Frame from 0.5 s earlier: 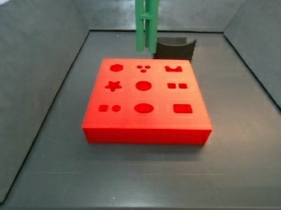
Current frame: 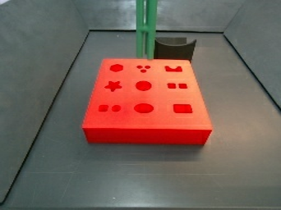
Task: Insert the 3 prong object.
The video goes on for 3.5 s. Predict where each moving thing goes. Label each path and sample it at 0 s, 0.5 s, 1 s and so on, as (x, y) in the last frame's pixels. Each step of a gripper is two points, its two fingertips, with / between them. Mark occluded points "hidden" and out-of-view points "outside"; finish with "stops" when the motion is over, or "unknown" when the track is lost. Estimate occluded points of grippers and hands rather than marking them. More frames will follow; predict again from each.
green three-prong peg: (146, 16) (150, 21) (153, 26) (158, 20) (152, 23) (150, 28) (145, 38) (142, 46)
gripper: outside (161, 9)/(140, 5) (163, 6)/(146, 2) (167, 2)/outside (159, 6)/(149, 1) (159, 10)/(146, 5) (153, 25)/(141, 19) (150, 37)/(138, 30)

